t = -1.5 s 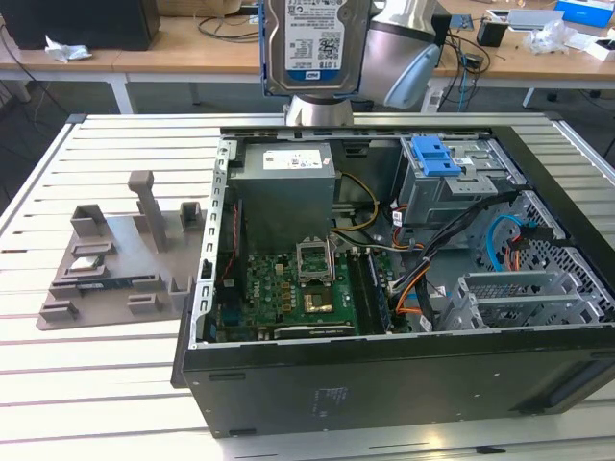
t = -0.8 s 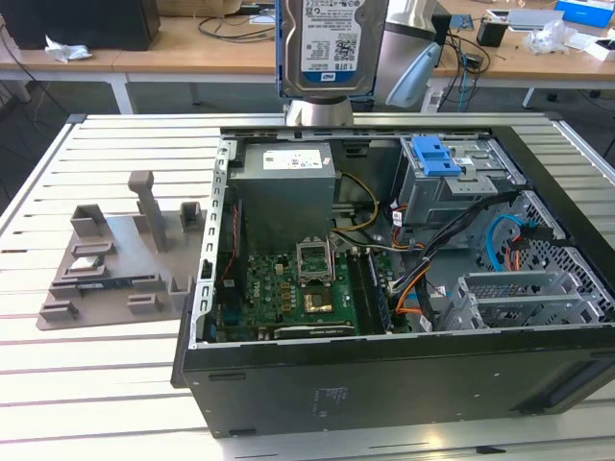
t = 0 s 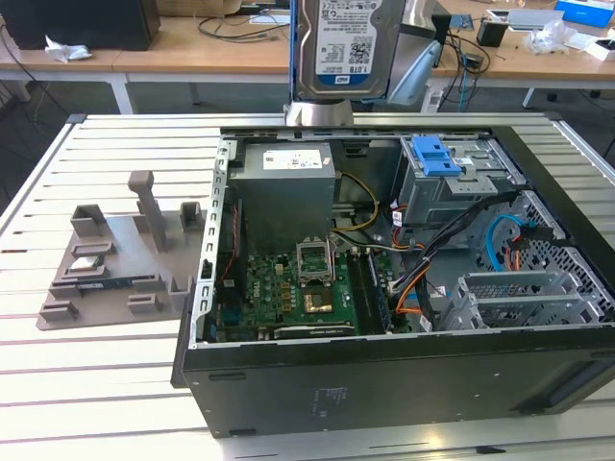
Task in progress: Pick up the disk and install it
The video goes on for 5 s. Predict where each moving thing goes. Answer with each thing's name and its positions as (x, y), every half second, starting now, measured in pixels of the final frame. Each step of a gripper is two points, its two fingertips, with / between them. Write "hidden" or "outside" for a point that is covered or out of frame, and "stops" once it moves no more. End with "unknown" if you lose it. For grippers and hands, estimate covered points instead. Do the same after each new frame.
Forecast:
hard drive in blue caddy: (348, 39) (353, 45) (358, 50) (363, 56) (373, 64) (383, 73) (393, 82) (403, 91) (410, 101) (415, 112) (420, 123)
black two-finger gripper: outside outside outside (344, 16)/(343, 6) (354, 30)/(352, 19) (363, 43)/(361, 32) (373, 57)/(371, 45) (382, 70)/(380, 58) (389, 83)/(386, 71) (393, 96)/(390, 83) (397, 109)/(394, 95)

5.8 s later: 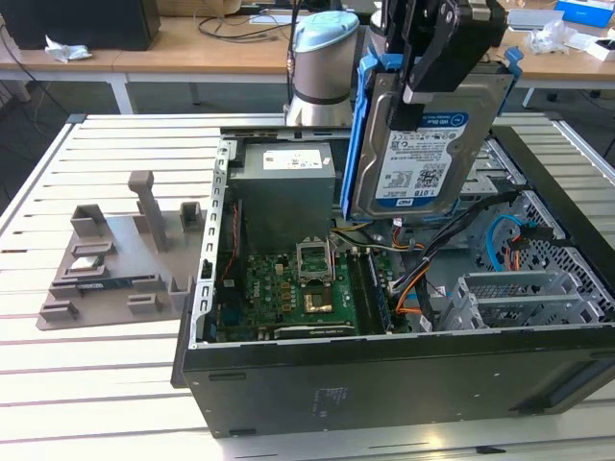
hard drive in blue caddy: (429, 140) (448, 149) (467, 157) (486, 166) (505, 174) (520, 183) (534, 192) (546, 200) (550, 204) (554, 208) (558, 212)
black two-finger gripper: (404, 129)/(400, 115) (425, 139)/(420, 125) (446, 148)/(441, 135) (467, 158)/(461, 145) (488, 168)/(482, 155) (510, 177)/(504, 164) (533, 186)/(526, 173) (553, 194)/(545, 180) (558, 198)/(550, 185) (564, 203)/(556, 189) (569, 207)/(561, 194)

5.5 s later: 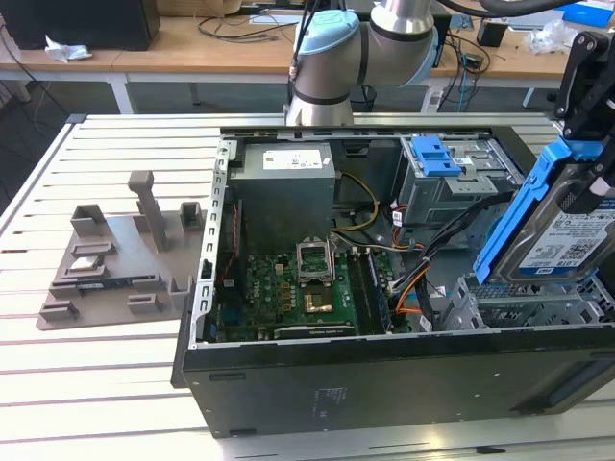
hard drive in blue caddy: (562, 216) (560, 219) (558, 223) (554, 226) (550, 230) (547, 235) (544, 241) (543, 243) (507, 303) stops
black two-finger gripper: (575, 211)/(567, 198) (572, 215)/(564, 202) (569, 219)/(561, 206) (564, 223)/(556, 209) (558, 227)/(552, 213) (554, 232)/(547, 219) (550, 238)/(543, 225) (547, 241)/(541, 228) (551, 246)/(525, 206) (545, 242)/(528, 213) (541, 239)/(531, 220)

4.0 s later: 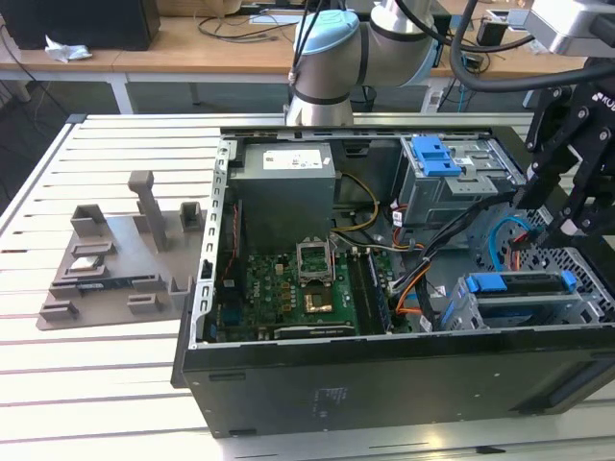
black two-finger gripper: (551, 246)/(525, 206) (545, 242)/(528, 213) (541, 239)/(531, 220) (537, 236)/(533, 229) (545, 239)/(541, 232) (553, 243)/(549, 235) (556, 242)/(552, 235) (556, 240)/(552, 232) (556, 240)/(551, 230) (560, 243)/(548, 224) (562, 242)/(546, 217)

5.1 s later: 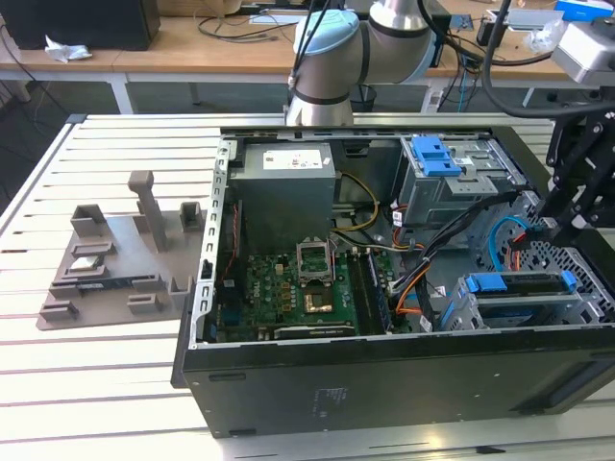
black two-finger gripper: (561, 241)/(546, 215) (564, 238)/(549, 212) (566, 236)/(551, 210) (569, 234)/(553, 209) (560, 239)/(545, 214) (554, 244)/(540, 218) (552, 245)/(538, 221) (549, 242)/(541, 227) (547, 240)/(543, 232) stops

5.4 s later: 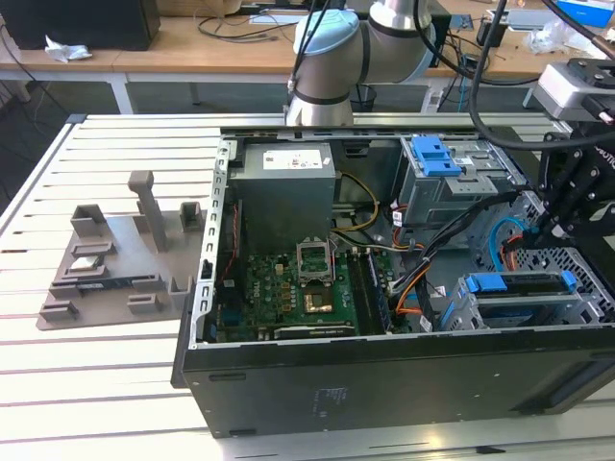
power cable with black connector: (521, 247) (518, 249) (517, 251) (516, 253) (515, 258) (520, 260) (525, 262) (526, 264) stops
black two-finger gripper: (543, 246)/(539, 238) (539, 249)/(535, 242) (536, 253)/(532, 245) (534, 256)/(530, 248) (533, 263)/(530, 255) (539, 269)/(535, 261) (544, 274)/(540, 266) (545, 276)/(541, 268) (546, 278)/(542, 270) stops

